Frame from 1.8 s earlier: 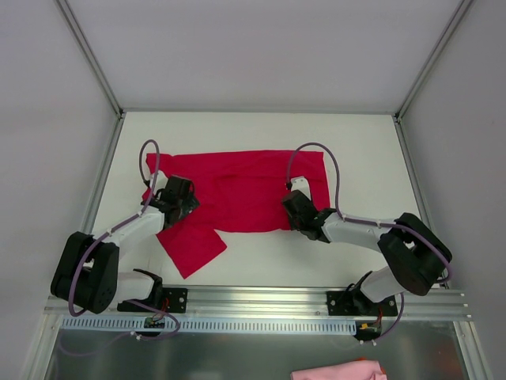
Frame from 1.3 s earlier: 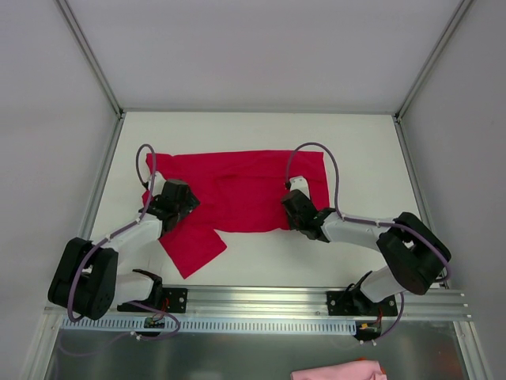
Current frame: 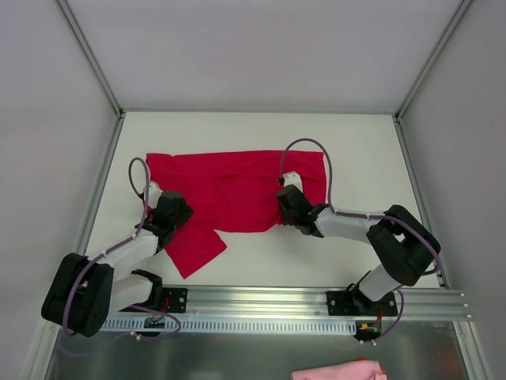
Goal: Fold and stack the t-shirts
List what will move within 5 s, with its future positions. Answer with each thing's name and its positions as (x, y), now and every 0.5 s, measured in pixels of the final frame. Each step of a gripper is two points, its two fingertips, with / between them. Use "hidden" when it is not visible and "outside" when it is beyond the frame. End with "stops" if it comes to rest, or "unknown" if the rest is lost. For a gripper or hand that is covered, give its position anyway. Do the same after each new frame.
left gripper: (193, 212)/(182, 222) (187, 214)/(181, 220) (186, 215)/(181, 220) (187, 200)/(182, 205) (188, 177)/(182, 183) (194, 160)/(185, 169) (206, 161)/(189, 175) (208, 192)/(195, 201) (212, 192)/(198, 202) (213, 186)/(201, 197) (213, 188)/(201, 198)

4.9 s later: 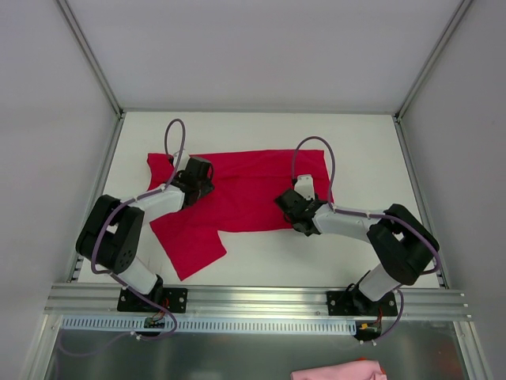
left gripper: (213, 188)/(201, 198) (213, 189)/(202, 199) (212, 186)/(201, 196) (211, 183)/(200, 193) (232, 159)/(217, 167) (228, 174)/(212, 180) (220, 173)/(202, 180) (211, 167)/(192, 176) (202, 162)/(182, 172) (199, 163)/(186, 173) (201, 160)/(188, 168)

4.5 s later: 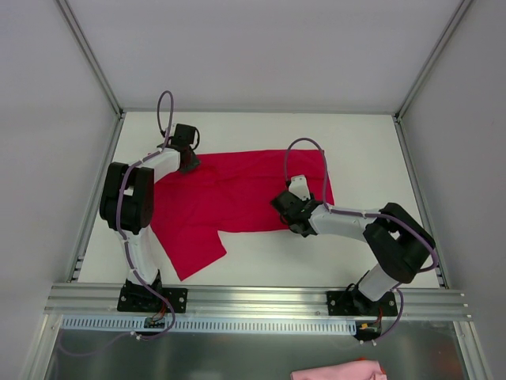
left gripper: (199, 163)/(186, 173) (202, 159)/(188, 168) (202, 149)/(188, 160) (203, 151)/(185, 161) (202, 153)/(187, 163) (203, 149)/(185, 160) (203, 145)/(183, 156) (202, 145)/(178, 158) (199, 155)/(169, 173) (197, 161)/(166, 181) (191, 155)/(174, 167)
right gripper: (288, 223)/(294, 222) (288, 223)/(294, 222) (286, 224)/(292, 222) (285, 224)/(291, 222) (285, 224)/(291, 222) (284, 224)/(290, 222) (282, 225)/(290, 222) (285, 222)/(295, 219) (297, 213)/(316, 205) (310, 204)/(335, 195) (305, 206)/(332, 196)

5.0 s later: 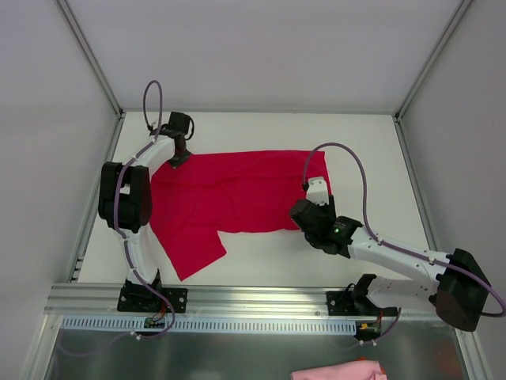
left gripper: (191, 154)/(174, 167) (184, 161)/(172, 172) (183, 154)/(168, 168) (199, 161)/(166, 181) (207, 215)/(177, 234) (204, 232)/(177, 255) (202, 248)/(176, 268) (196, 261)/(171, 280) (200, 264)/(173, 282) (199, 262)/(173, 282) (197, 259)/(173, 279)
right gripper: (305, 206)/(332, 196) (308, 206)/(334, 196) (306, 206)/(333, 197) (302, 208)/(330, 198) (305, 207)/(333, 198) (298, 209)/(326, 200) (294, 209)/(323, 201) (291, 209)/(321, 201) stops

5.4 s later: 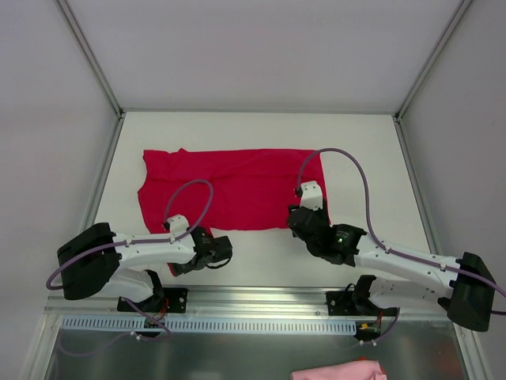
left gripper: (194, 257)/(176, 274) (196, 258)/(184, 270) (198, 259)/(186, 270) (200, 260)/(189, 269) (202, 261)/(191, 269) (203, 263)/(192, 271) (203, 269)/(189, 277) (203, 268)/(188, 276) (206, 267)/(191, 273) (213, 265)/(197, 271) (218, 263)/(203, 267)

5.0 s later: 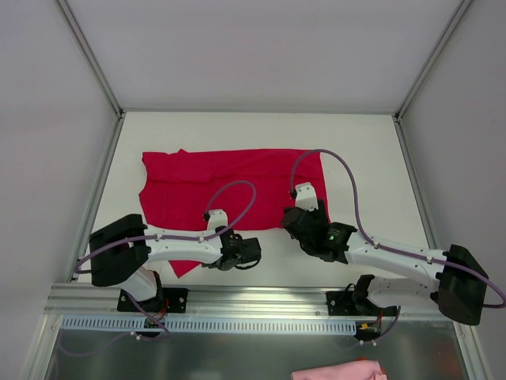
left gripper: (219, 263)/(203, 267) (231, 261)/(215, 264) (232, 257)/(217, 260) (231, 253)/(216, 257) (220, 256)/(205, 260) (207, 264)/(190, 270) (195, 272)/(173, 281) (191, 268)/(171, 281) (191, 266)/(178, 275) (189, 266)/(182, 271) (182, 268)/(174, 272)
right gripper: (287, 210)/(322, 201) (286, 210)/(321, 200) (285, 210)/(319, 200) (285, 209)/(320, 199) (286, 210)/(321, 197) (284, 210)/(319, 198) (279, 209)/(315, 198) (277, 208)/(314, 199) (278, 208)/(315, 199) (285, 204)/(324, 195) (295, 203)/(334, 191)

